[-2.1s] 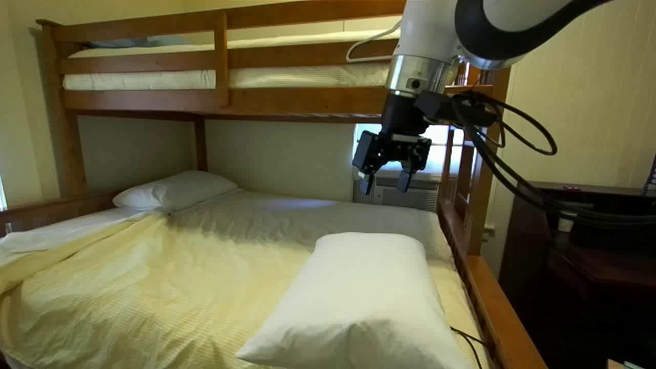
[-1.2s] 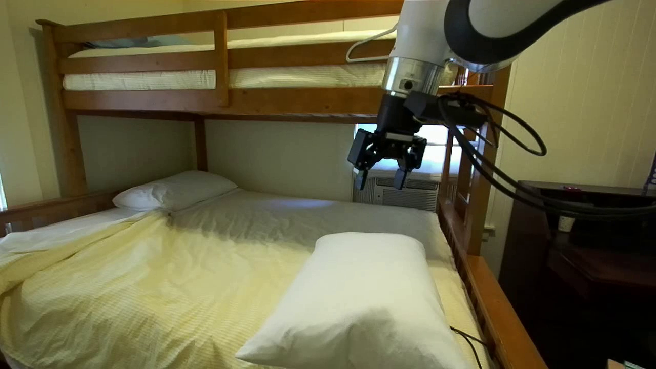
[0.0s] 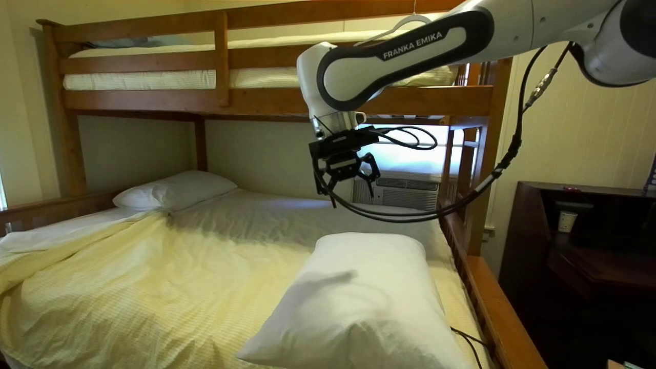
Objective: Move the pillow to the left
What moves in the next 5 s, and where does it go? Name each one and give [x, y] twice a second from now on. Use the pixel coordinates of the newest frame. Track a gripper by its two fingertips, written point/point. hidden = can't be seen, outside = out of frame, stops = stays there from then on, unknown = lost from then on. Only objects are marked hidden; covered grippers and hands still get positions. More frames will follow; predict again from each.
white pillow: [360, 305] [360, 305] [360, 305] [360, 305] [359, 306] [359, 306] [359, 306] [354, 304] [330, 293] [324, 291] [315, 286]
gripper: [371, 196]/[337, 205] [366, 199]/[334, 206] [345, 223]/[316, 227] [339, 229]/[310, 232] [340, 246]/[313, 250] [333, 266]/[318, 269] [326, 271]/[325, 271] [321, 256]/[320, 256] [305, 227]/[304, 227] [301, 226]/[300, 226] [298, 223]/[297, 223]

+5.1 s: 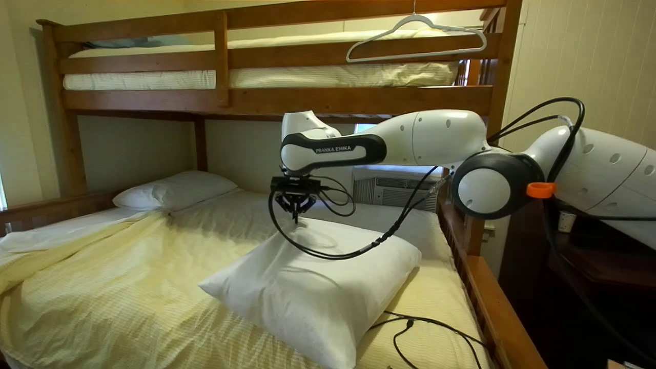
white pillow: [314, 285] [290, 276] [266, 282] [258, 287] [258, 288] [258, 288] [258, 288] [258, 288] [258, 288] [257, 287] [255, 283]
gripper: [297, 221]/[296, 221] [282, 208]/[281, 208] [269, 198]/[268, 198] [276, 184]/[261, 180] [308, 208]/[282, 205] [325, 240]/[303, 234] [329, 242]/[307, 238] [341, 241]/[315, 244] [353, 261]/[335, 265] [363, 290]/[358, 291] [343, 290]/[343, 290]

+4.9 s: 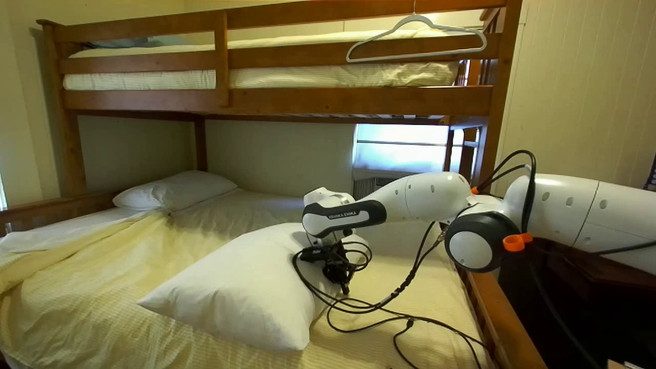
white pillow: [256, 285] [251, 278] [244, 274] [237, 270] [232, 266] [231, 264] [229, 260] stops
gripper: [348, 292]/[348, 292] [327, 281]/[327, 281] [306, 269]/[306, 269] [290, 253]/[290, 253] [276, 241]/[276, 240] [276, 239]/[275, 239] [271, 233]/[271, 233] [263, 224]/[263, 224] [265, 225]/[265, 225] [268, 227]/[267, 225] [274, 226]/[263, 215]

